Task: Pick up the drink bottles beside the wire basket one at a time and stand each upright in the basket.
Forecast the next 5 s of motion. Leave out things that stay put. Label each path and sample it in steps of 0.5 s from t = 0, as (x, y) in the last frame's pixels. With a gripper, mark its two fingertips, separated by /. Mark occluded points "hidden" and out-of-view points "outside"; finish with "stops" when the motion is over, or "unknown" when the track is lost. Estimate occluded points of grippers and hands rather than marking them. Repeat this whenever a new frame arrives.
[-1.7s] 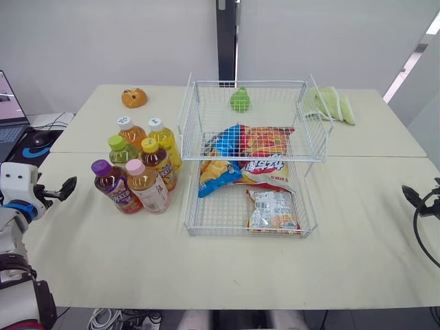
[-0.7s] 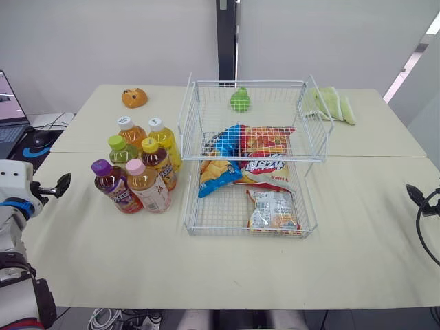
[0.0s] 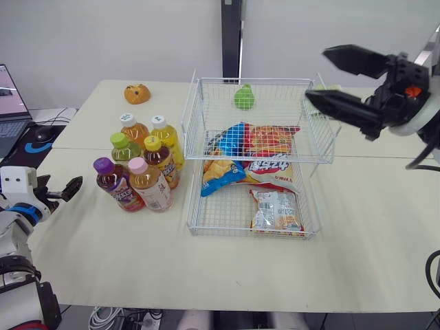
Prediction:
purple-capped iced tea bottle: (118, 188) (118, 188) (121, 186) (121, 186) (118, 187) (118, 187) (104, 176) (71, 102) (180, 20) (279, 56) (298, 78)
left gripper: (51, 175)/(82, 176) (29, 196)/(64, 196) (19, 207)/(59, 208) (59, 180)/(97, 186) (91, 160)/(119, 166) (102, 156)/(120, 161) (90, 140)/(104, 145) (33, 65)/(47, 74) outside (316, 14)/(330, 31) (318, 28)/(333, 46)
right gripper: (305, 93)/(322, 52) (276, 149)/(277, 104) (255, 174)/(247, 127) (252, 163)/(249, 118) (252, 161)/(253, 116) (252, 160)/(254, 116) (251, 158)/(254, 115) (251, 146)/(259, 105) (276, 120)/(297, 86) (314, 120)/(346, 90) (324, 124)/(361, 94)

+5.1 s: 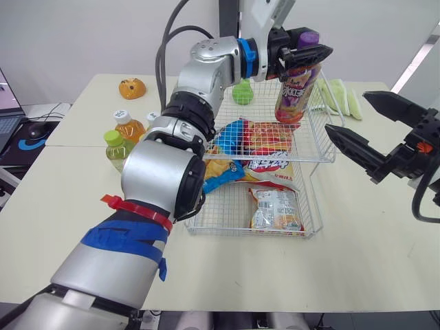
green-capped green tea bottle: (126, 157) hidden hidden (138, 154) (131, 158) (128, 159) (128, 130) (128, 81) (129, 32) (194, 50) (260, 78)
white-capped orange drink bottle: (133, 137) hidden hidden (146, 135) (138, 138) (135, 140) (135, 139) (135, 138) (135, 137) hidden hidden
pink-capped peach tea bottle: hidden hidden hidden (157, 180) (151, 184) (148, 185) (148, 185) (148, 185) (148, 185) hidden hidden
yellow-capped iced tea bottle: hidden (155, 162) (162, 161) (168, 159) (162, 162) (159, 163) stops
white-capped yellow drink bottle: (163, 141) (162, 142) (168, 140) (174, 139) (168, 141) stops
left gripper: (318, 32)/(333, 49) (265, 0)/(283, 0) (151, 106)/(179, 106) (36, 212)/(76, 211) (77, 156)/(111, 159) (110, 130)/(134, 134) outside outside outside outside (277, 34)/(287, 47)
right gripper: (324, 125)/(362, 94) (309, 134)/(340, 99) (275, 144)/(290, 103) (241, 155)/(239, 107) (248, 151)/(251, 105) (256, 148)/(263, 102) (258, 143)/(268, 98) (259, 136)/(271, 92) (260, 128)/(274, 86) (278, 127)/(300, 87) (297, 128)/(328, 89)

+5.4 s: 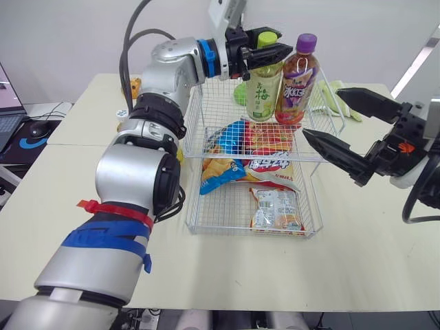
white-capped orange drink bottle: (134, 137) hidden hidden hidden (139, 138) (135, 139) (130, 136) (113, 109) (129, 40) (206, 36) (228, 73)
left gripper: (282, 34)/(294, 47) (244, 14)/(265, 38) (192, 54)/(216, 71) (139, 94)/(167, 104) (100, 122)/(132, 126) (116, 108)/(143, 113) (118, 106)/(133, 109) (102, 91)/(115, 95) outside outside (238, 26)/(250, 38)
right gripper: (302, 130)/(335, 91) (295, 137)/(323, 96) (279, 139)/(300, 97) (264, 141)/(277, 97) (255, 141)/(263, 96) (266, 137)/(281, 91) (267, 139)/(281, 92) (266, 135)/(282, 88) (268, 125)/(286, 81) (275, 126)/(299, 84) (287, 126)/(315, 83)

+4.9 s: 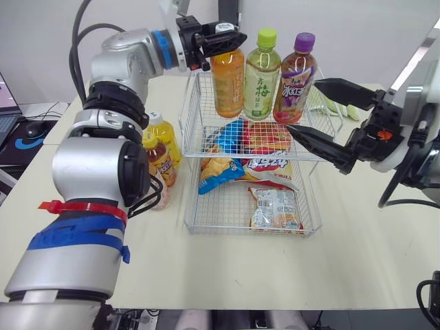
white-capped orange drink bottle: (228, 72) (228, 75) (224, 75) (230, 77) (234, 82) (229, 81) (229, 81) (229, 81) (231, 78) (230, 77) (228, 76)
pink-capped peach tea bottle: (148, 184) (147, 184) (145, 184) (150, 183) (155, 183) (151, 184) (151, 184) (147, 188) (123, 132) (182, 67) (283, 86)
left gripper: (237, 25)/(247, 36) (220, 22)/(238, 38) (122, 32)/(148, 44) (54, 162)/(89, 166) (95, 165)/(131, 175) (129, 151)/(159, 162) (144, 148)/(162, 156) (142, 154)/(155, 160) (123, 81)/(134, 88) (180, 4)/(192, 7) (319, 27)/(323, 42)
right gripper: (286, 126)/(313, 82) (288, 129)/(315, 86) (274, 144)/(292, 97) (247, 184)/(242, 127) (237, 188)/(229, 133) (243, 180)/(242, 123) (245, 183)/(248, 126) (245, 185)/(248, 128) (246, 168)/(253, 117) (258, 149)/(275, 105) (291, 142)/(320, 105)

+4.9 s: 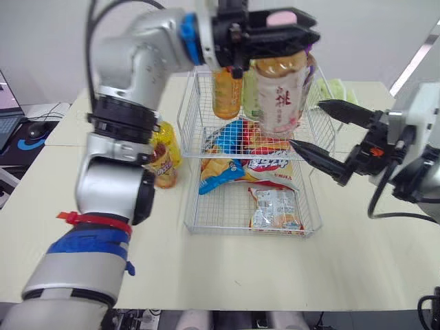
white-capped orange drink bottle: (228, 76) (228, 76) (227, 76) (225, 76) (227, 77) (235, 80) (229, 79) stops
pink-capped peach tea bottle: (280, 82) (292, 99) (294, 103) (286, 102) (287, 102) (292, 105) (287, 104) (287, 104) (289, 103) (291, 102) (293, 102)
yellow-capped iced tea bottle: (159, 162) hidden hidden hidden (158, 162) (166, 160) (161, 162) (161, 162) (146, 136) (142, 114) (187, 109)
left gripper: (317, 21)/(321, 36) (328, 50)/(332, 66) (331, 46)/(340, 69) (275, 11)/(297, 17) (113, 76)/(145, 94) (91, 184)/(126, 190) (139, 135)/(169, 146) (147, 131)/(175, 140) (135, 97)/(155, 106) (136, 69)/(149, 79) (188, 63)/(200, 76)
right gripper: (289, 141)/(317, 103) (301, 147)/(334, 111) (303, 151)/(337, 115) (288, 153)/(314, 114) (253, 157)/(264, 112) (237, 159)/(242, 114) (246, 153)/(254, 109) (248, 152)/(258, 109) (250, 150)/(261, 106) (253, 147)/(265, 104) (262, 145)/(279, 103)

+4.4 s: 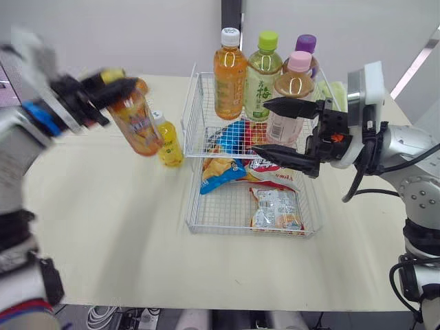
pink-capped peach tea bottle: (290, 102) (292, 102) (295, 102) (297, 103) (295, 103) (297, 104) (302, 105) stops
yellow-capped iced tea bottle: (133, 115) (178, 110) (222, 105) (258, 101) (257, 102) (259, 103) stops
white-capped yellow drink bottle: (166, 140) (166, 140) (166, 140) (166, 140) (163, 141) (165, 141) (170, 139) (168, 140) (168, 140) (164, 135) (149, 111)
left gripper: (125, 70)/(139, 80) (178, 64)/(190, 77) (230, 58)/(242, 73) (273, 53)/(283, 73) (249, 22)/(265, 52) (141, 75)/(171, 95) (93, 141)/(128, 149) (133, 127)/(164, 134) (151, 108)/(177, 115) (154, 104)/(169, 109) (139, 73)/(154, 81)
right gripper: (251, 148)/(263, 104) (260, 146)/(277, 103) (269, 143)/(291, 103) (276, 141)/(302, 102) (271, 143)/(295, 103) (250, 147)/(264, 103) (241, 151)/(248, 103) (255, 151)/(267, 103) (270, 152)/(289, 103) (266, 150)/(286, 104) (264, 148)/(284, 102)

